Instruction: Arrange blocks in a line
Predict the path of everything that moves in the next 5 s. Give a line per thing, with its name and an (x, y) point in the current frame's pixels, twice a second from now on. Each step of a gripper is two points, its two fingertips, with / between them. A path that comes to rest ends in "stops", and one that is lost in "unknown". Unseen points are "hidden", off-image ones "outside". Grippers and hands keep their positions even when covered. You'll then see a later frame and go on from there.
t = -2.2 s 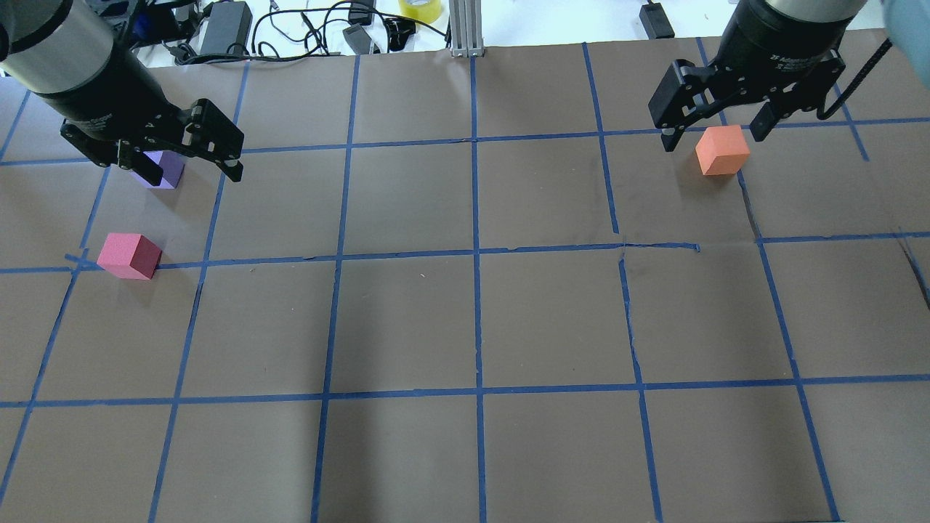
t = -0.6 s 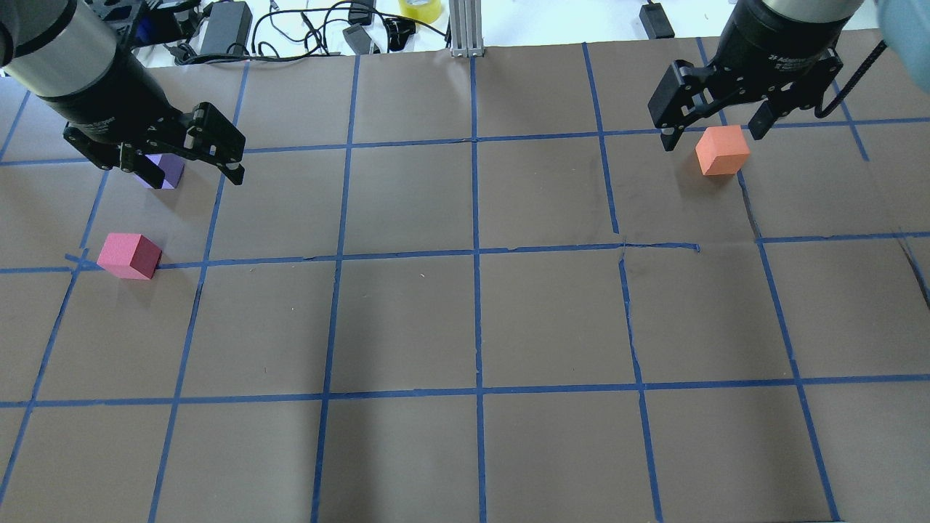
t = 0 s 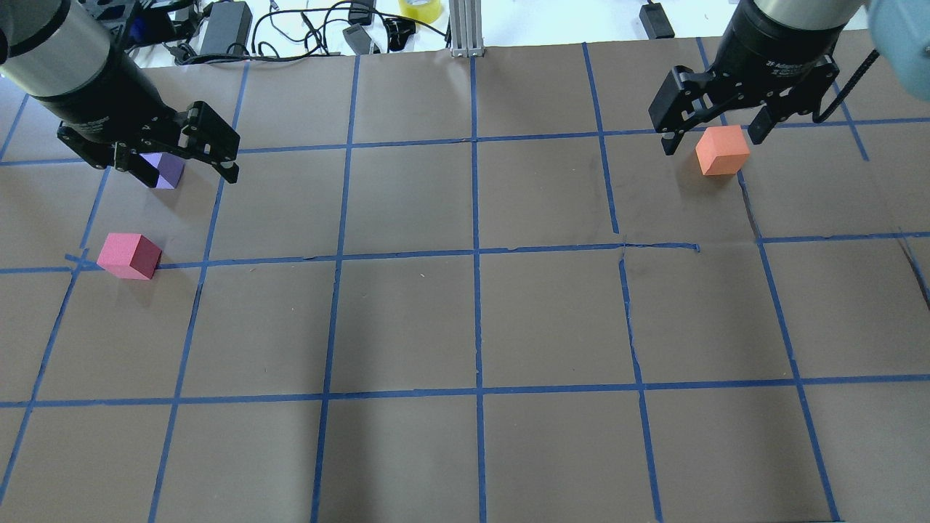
orange block: (722, 150) (722, 150) (722, 150) (722, 150) (722, 150) (723, 150) (724, 150) (725, 150) (700, 135) (600, 143) (506, 166)
robot's right gripper: (675, 149)/(753, 140) (709, 127)/(780, 122) (728, 119)/(787, 110) (721, 131)/(773, 121) (721, 130)/(771, 120) (714, 133)/(762, 123) (707, 142)/(755, 138) (710, 144)/(747, 141) (695, 125)/(725, 122) (580, 132)/(612, 133) (483, 159)/(512, 161)

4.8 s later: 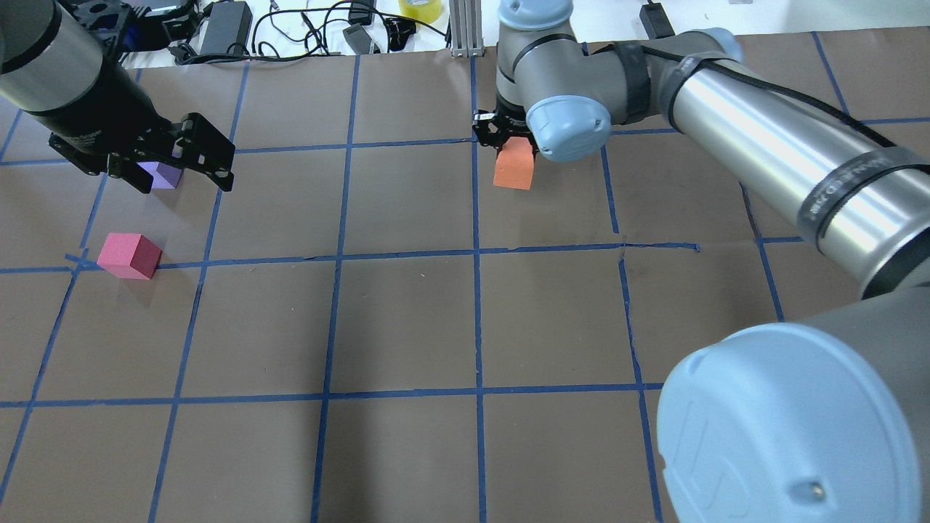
orange block: (514, 163) (486, 174) (459, 185) (456, 189) (452, 194) stops
robot's left gripper: (154, 188)/(227, 185) (152, 188)/(226, 185) (152, 188)/(226, 185) (152, 189)/(226, 186) (151, 189)/(225, 185) (163, 183)/(236, 176) (265, 147)/(331, 135) (367, 148)/(424, 135) (414, 167)/(464, 158) (426, 181)/(473, 177) (436, 189)/(470, 188)
robot's right gripper: (507, 153)/(537, 156) (458, 168)/(486, 168) (449, 179)/(476, 178) (444, 188)/(472, 187) (432, 178)/(481, 176) (476, 130)/(531, 127) (557, 107)/(623, 99) (625, 111)/(700, 105) (641, 124)/(718, 118) (657, 125)/(735, 119) (662, 123)/(740, 116)

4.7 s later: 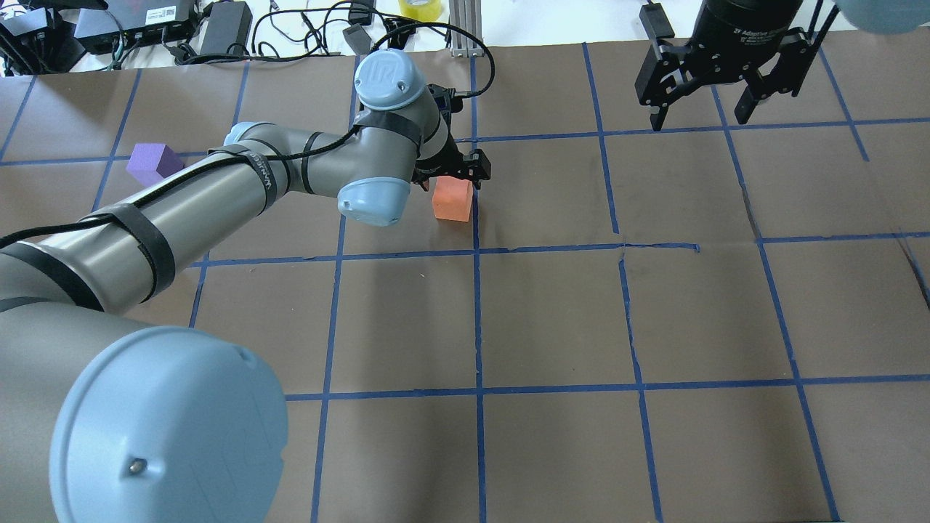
orange block: (452, 195) (448, 197) (365, 179) (273, 158) (189, 168) (119, 182) (118, 189) (125, 192) (131, 200) (137, 209) (144, 212)
robot's left gripper: (429, 185)/(476, 183) (436, 191)/(463, 190) (388, 164)/(411, 161) (261, 151)/(285, 147) (153, 164)/(176, 160) (107, 177)/(130, 173) (106, 184)/(127, 182) (117, 186)/(137, 183) (123, 199)/(142, 195) (129, 207)/(149, 204) (75, 189)/(122, 183)
robot's right gripper: (659, 125)/(737, 118) (663, 124)/(742, 117) (668, 123)/(747, 115) (668, 124)/(747, 116) (667, 131)/(746, 123) (662, 152)/(744, 143) (657, 180)/(738, 172) (638, 177)/(717, 172) (640, 176)/(720, 170) (641, 184)/(720, 180) (649, 183)/(731, 178)

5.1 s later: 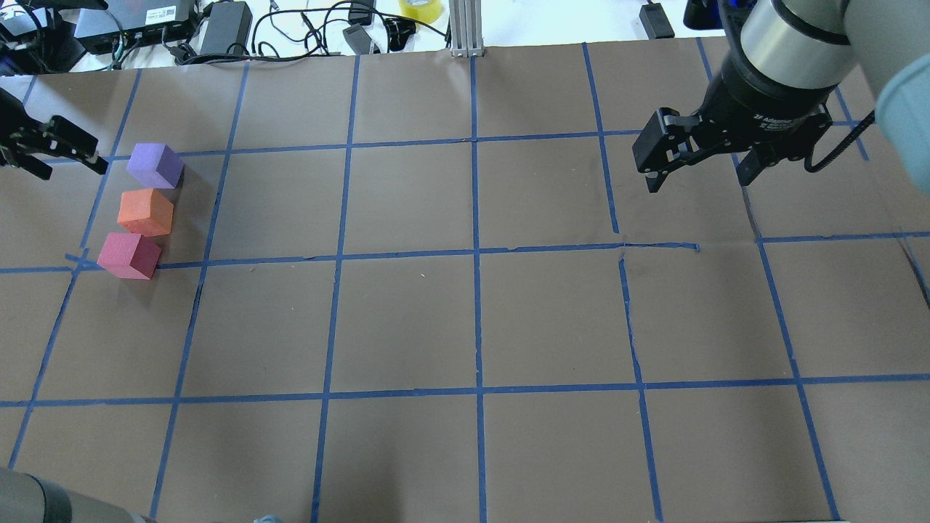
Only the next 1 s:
robot's left gripper: (55, 178)/(107, 172) (6, 135)/(84, 121) (152, 156)/(235, 145)
robot's right gripper: (654, 184)/(737, 178) (680, 184)/(767, 173) (675, 176)/(763, 167)

